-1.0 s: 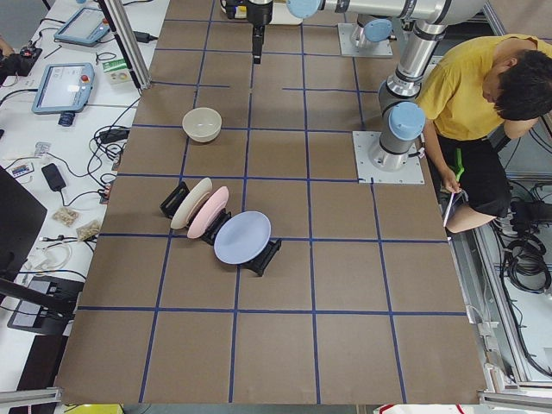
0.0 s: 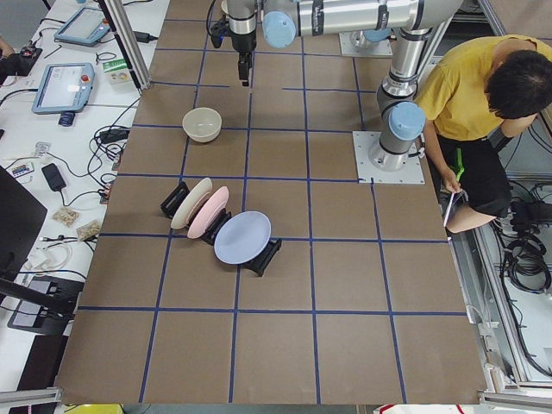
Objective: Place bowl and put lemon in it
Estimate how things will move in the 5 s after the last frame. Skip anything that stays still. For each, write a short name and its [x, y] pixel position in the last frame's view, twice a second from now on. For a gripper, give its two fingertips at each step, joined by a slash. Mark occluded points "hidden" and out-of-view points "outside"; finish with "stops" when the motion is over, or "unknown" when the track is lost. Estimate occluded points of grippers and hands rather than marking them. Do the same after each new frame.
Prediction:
cream bowl: [202, 124] [202, 124] [202, 124] [202, 124] [203, 123] [204, 121] [209, 115] [226, 97] [243, 79] [247, 76] [247, 77]
right gripper (near arm): [246, 86]/[246, 80] [223, 115]/[224, 108] [202, 142]/[203, 134] [200, 147]/[202, 137] [200, 143]/[202, 136] [201, 140]/[202, 135] [205, 132]/[206, 130] [223, 112]/[224, 110] [240, 92]/[241, 90] [242, 87]/[243, 84] [239, 87]/[241, 82]

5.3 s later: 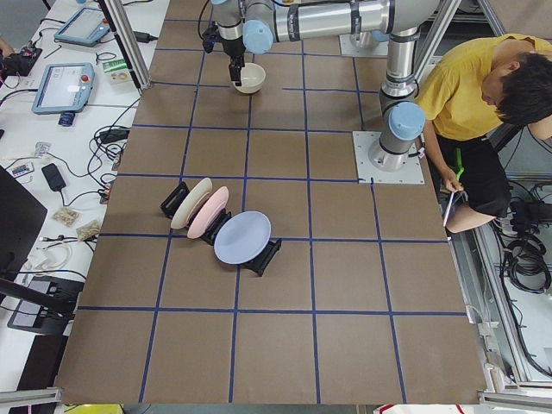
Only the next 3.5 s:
right gripper (near arm): [237, 86]/[239, 80] [243, 79]/[245, 73] [250, 71]/[250, 66] [256, 64]/[256, 59] stops
left gripper (far arm): outside outside outside [248, 84]/[248, 74] [246, 82]/[247, 72] [247, 76]/[248, 66] [251, 60]/[252, 52] [252, 55]/[253, 48]

